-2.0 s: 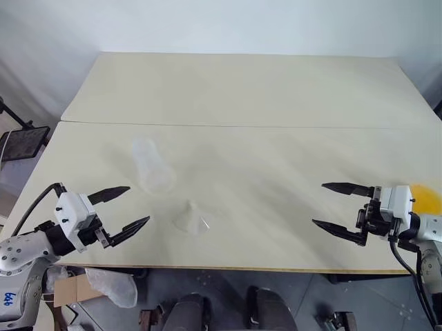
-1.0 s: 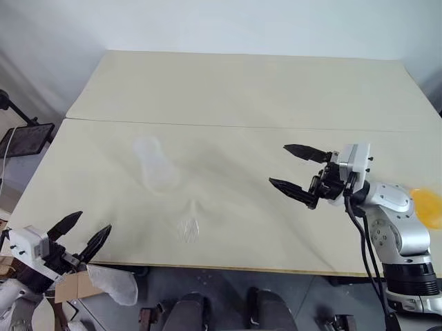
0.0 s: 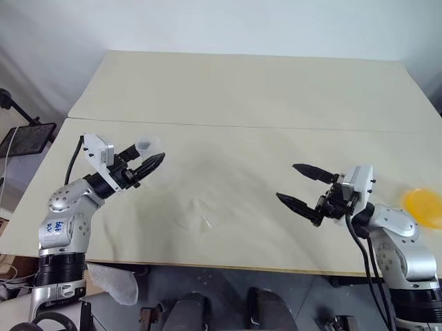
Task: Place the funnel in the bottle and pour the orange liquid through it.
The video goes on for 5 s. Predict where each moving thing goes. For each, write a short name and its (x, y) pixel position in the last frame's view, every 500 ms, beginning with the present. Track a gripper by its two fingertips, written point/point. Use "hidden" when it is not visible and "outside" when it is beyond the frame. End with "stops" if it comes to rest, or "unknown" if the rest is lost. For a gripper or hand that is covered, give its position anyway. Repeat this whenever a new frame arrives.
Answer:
translucent white plastic bottle: (155, 165) (226, 138) (262, 157) (264, 162) (265, 166) stops
clear funnel: (192, 218) (192, 218) (192, 218) (192, 218) (192, 218) (192, 218) (192, 218) (192, 218) (192, 197) (193, 143) (240, 133)
left gripper: (145, 142)/(166, 153) (221, 116)/(238, 132) (262, 137)/(274, 154) (226, 140)/(238, 159) (189, 142)/(203, 164) (156, 159)/(172, 181) (165, 177)/(181, 196) (174, 195)/(189, 211) (185, 182)/(193, 194) (192, 131)/(197, 140) (245, 130)/(250, 136)
right gripper: (291, 165)/(276, 193) (320, 177)/(298, 201) (354, 201)/(320, 220) (345, 191)/(315, 214) (336, 181)/(309, 207) (318, 180)/(298, 212) (315, 185)/(297, 218) (311, 190)/(296, 223) (316, 190)/(299, 222) (332, 185)/(306, 213) (352, 187)/(316, 211)

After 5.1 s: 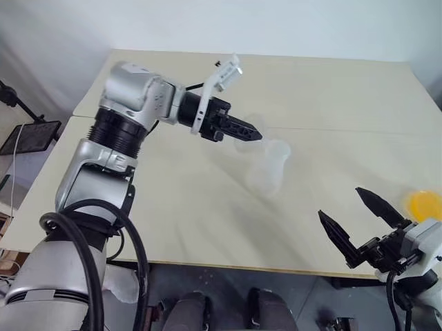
clear funnel: (251, 133) (264, 139) (271, 142) (276, 144) (277, 144) (271, 144) (271, 144) (274, 144) (273, 144) (270, 144) (267, 144)
large clear juice bottle: (435, 194) (435, 194) (435, 194) (435, 194) (435, 194) (435, 194) (435, 194) (435, 194) (435, 194) (434, 192) (408, 183)
left gripper: (258, 132)/(262, 137) (267, 137)/(270, 143) (259, 130)/(265, 142) (228, 142)/(234, 162) (196, 170)/(201, 197) (206, 171)/(211, 200) (207, 168)/(213, 199) (206, 169)/(214, 200) (209, 167)/(217, 199) stops
right gripper: (356, 188)/(318, 210) (354, 194)/(315, 213) (355, 193)/(315, 211) (389, 197)/(349, 213) (441, 204)/(401, 216) outside outside outside outside outside outside

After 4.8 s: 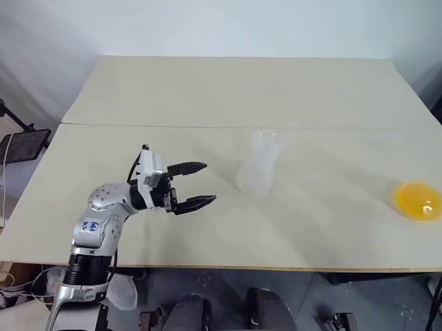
large clear juice bottle: (432, 190) (372, 173) (350, 169) (352, 170) (354, 170) (355, 170) (355, 170) (353, 169) (343, 152) (341, 129) (348, 110)
left gripper: (207, 165)/(217, 197) (208, 164)/(218, 195) (206, 159)/(220, 190) (205, 158)/(220, 189) (212, 165)/(226, 199) (220, 174)/(232, 211) (218, 174)/(231, 212) (216, 170)/(229, 207) (210, 161)/(225, 196) (209, 157)/(224, 189) (210, 156)/(225, 188)
right gripper: outside (387, 137)/(360, 139) (371, 121)/(345, 130) (387, 112)/(361, 121) (432, 139)/(407, 145) (401, 163)/(371, 167) (384, 150)/(352, 154) (380, 142)/(353, 143) (351, 122)/(324, 129) (323, 102)/(305, 126) (313, 92)/(305, 117)

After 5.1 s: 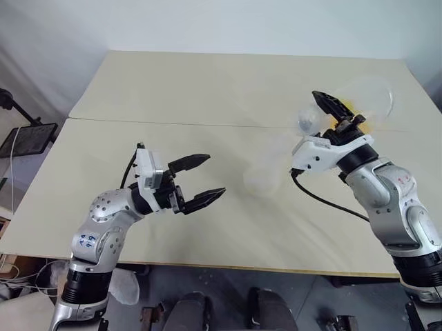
large clear juice bottle: (349, 106) (347, 99) (347, 97) (347, 95) (347, 93) (351, 90) (354, 87) (356, 81) (358, 79) (358, 79) (362, 87)
right gripper: (312, 91)/(305, 114) (303, 90)/(300, 110) (301, 91)/(299, 111) (300, 93)/(298, 112) (298, 94)/(297, 114) (300, 92)/(299, 112) (302, 89)/(300, 108) (304, 83)/(302, 103) (305, 84)/(303, 104) (304, 83)/(302, 103) (323, 76)/(314, 98)

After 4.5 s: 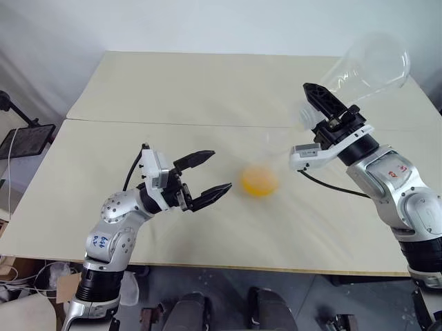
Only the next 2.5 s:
large clear juice bottle: (358, 79) (362, 87) (366, 95) (390, 120) (397, 145) (405, 169)
left gripper: (215, 152)/(232, 183) (215, 151)/(231, 183) (214, 151)/(231, 182) (211, 150)/(228, 182) (207, 150)/(224, 180) (204, 150)/(220, 179)
right gripper: (304, 83)/(302, 103) (323, 76)/(314, 98) (343, 68)/(325, 93) (382, 74)/(349, 93) outside outside

